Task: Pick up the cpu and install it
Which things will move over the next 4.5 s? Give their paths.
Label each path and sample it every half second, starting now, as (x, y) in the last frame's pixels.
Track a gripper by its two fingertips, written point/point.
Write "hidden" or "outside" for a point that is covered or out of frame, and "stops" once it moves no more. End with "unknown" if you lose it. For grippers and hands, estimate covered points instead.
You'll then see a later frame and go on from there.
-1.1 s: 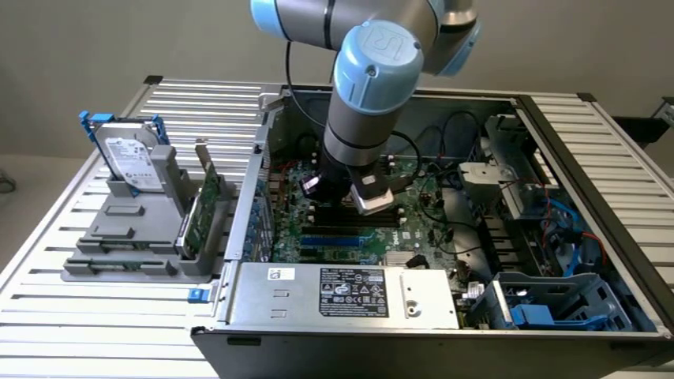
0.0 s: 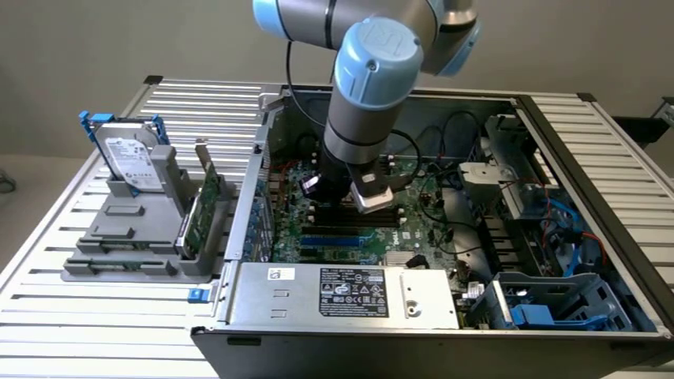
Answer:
gripper: (334, 202)/(334, 202) (333, 203)/(334, 203) (334, 203)/(334, 203) (333, 203)/(334, 203) (333, 203)/(333, 203) (333, 198)/(334, 198) (334, 192)/(334, 192) (334, 183)/(335, 183) (335, 175)/(335, 174) (334, 174)/(335, 174)

